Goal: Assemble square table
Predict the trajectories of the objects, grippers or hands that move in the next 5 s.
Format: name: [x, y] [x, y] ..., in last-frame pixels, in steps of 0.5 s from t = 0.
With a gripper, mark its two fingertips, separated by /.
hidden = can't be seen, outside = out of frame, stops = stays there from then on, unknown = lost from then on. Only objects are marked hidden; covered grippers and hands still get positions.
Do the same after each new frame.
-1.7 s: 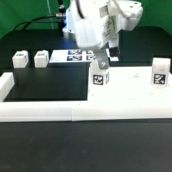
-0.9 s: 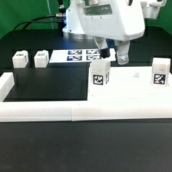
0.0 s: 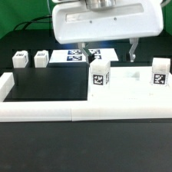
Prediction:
white square tabletop: [132, 87] [132, 87] [132, 87] [134, 86] [132, 87] [132, 87] [121, 83] [110, 79] [100, 74] [96, 74] [97, 74]
white table leg with tags: [100, 77] [100, 77] [100, 77] [104, 76] [100, 77] [100, 77] [95, 74] [96, 71] [104, 67] [112, 66] [120, 65]
white table leg with tags: [160, 75] [160, 75] [160, 75] [163, 74] [161, 75] [161, 75] [152, 70] [143, 64] [133, 56] [128, 53] [125, 51]
gripper: [95, 63]/[127, 61] [79, 77]/[108, 77] [80, 85]/[109, 86] [89, 85]/[96, 86] [89, 85]/[92, 86] [89, 85]/[92, 86] [77, 82]/[80, 81] [78, 83]/[80, 82] [72, 83]/[74, 82] [80, 86]/[81, 85] [82, 86]/[82, 85]

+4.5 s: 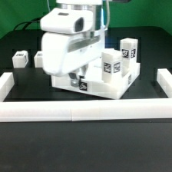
white square tabletop: [96, 74] [97, 74] [109, 75] [102, 77] [102, 77] [103, 75] [104, 73] [98, 79] [101, 85] [111, 84] [123, 85]
white table leg with tags: [112, 66] [120, 65] [136, 65] hidden hidden hidden hidden hidden [120, 62] [127, 61] [142, 60]
white table leg with tags: [128, 53] [125, 51] [131, 51] hidden hidden hidden [99, 42] [82, 49] [73, 57] [80, 59] [95, 58]
gripper: [80, 86]/[81, 85] [82, 86]/[82, 85] [108, 90]/[108, 89] [102, 91]/[101, 89] [119, 89]/[117, 88] [116, 89]/[114, 88] [133, 86]/[130, 84] [131, 86]/[128, 85] [130, 88]/[127, 88] [149, 84]/[146, 84] [159, 88]/[156, 88]

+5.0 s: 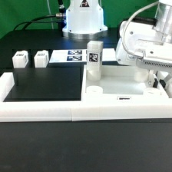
white square tabletop: [123, 85] [123, 87] [122, 87] [120, 87] stops
gripper: [159, 88]/[156, 88] [158, 90]/[150, 89] [157, 92]/[129, 86] [157, 92]/[127, 87] [156, 66]/[125, 55] [103, 42]/[77, 27] [102, 42]/[82, 28] [54, 42]/[53, 27] [40, 49]/[51, 35] [24, 47]/[46, 40] [17, 51]/[42, 46]

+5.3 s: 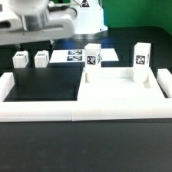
white table leg with tags: [41, 59] [41, 59] [41, 59] [43, 59] [44, 59] [44, 48] [43, 37] [42, 30] [55, 24] [84, 29] [117, 36]
gripper: [26, 50]/[49, 47] [30, 52]/[53, 50] [29, 55]/[52, 54] [32, 57]/[53, 56] [38, 57]/[48, 56] [38, 49]/[48, 48] [35, 38]/[46, 36] [36, 25]/[49, 23] [50, 18]/[65, 18] [65, 23]/[81, 23] [136, 37]/[152, 35]

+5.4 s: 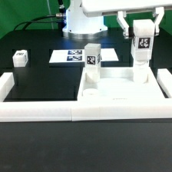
white square tabletop: [120, 87] [120, 87] [120, 86] [120, 86] [121, 87] [121, 87] [121, 87] [121, 87] [121, 87] [122, 87] [129, 87]
white table leg with tags: [141, 60] [141, 60] [140, 59] [139, 59] [139, 59] [139, 59] [139, 59] [139, 59] [139, 59] [141, 59] [147, 59]
white table leg with tags: [92, 60] [92, 60] [92, 60] [91, 60] [91, 61] [91, 61] [91, 61] [91, 61] [91, 61] [92, 61] [98, 61]
white table leg with tags: [143, 42] [156, 58] [154, 65] [153, 72] [153, 74] [153, 75] [153, 75] [153, 75] [153, 75] [155, 75] [161, 74]
gripper: [133, 37]/[149, 36] [146, 53]/[162, 52] [141, 62]/[156, 61] [143, 68]/[158, 67] [140, 70]/[163, 68] [135, 70]/[168, 68] [136, 64]/[170, 62] [134, 67]/[168, 65] [137, 75]/[170, 73] [146, 74]/[163, 75] [152, 72]/[167, 76]

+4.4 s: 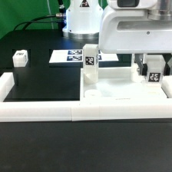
white square tabletop: [121, 87] [128, 87] [132, 87] stops
white table leg with tags: [139, 59] [146, 59] [149, 59] stops
white table leg with tags: [91, 61] [97, 61] [101, 61] stops
white table leg with tags: [154, 75] [160, 74] [164, 74] [165, 75] [164, 75] [164, 75] [163, 75] [161, 75] [162, 76] [164, 76] [164, 76]
gripper: [146, 74]/[163, 74] [149, 73]/[165, 76] [156, 71]/[165, 77] [158, 66]/[168, 75] [154, 63]/outside [146, 71]/outside [156, 72]/[170, 73] [153, 72]/[162, 75] [164, 72]/[165, 75] [152, 72]/outside [146, 75]/outside

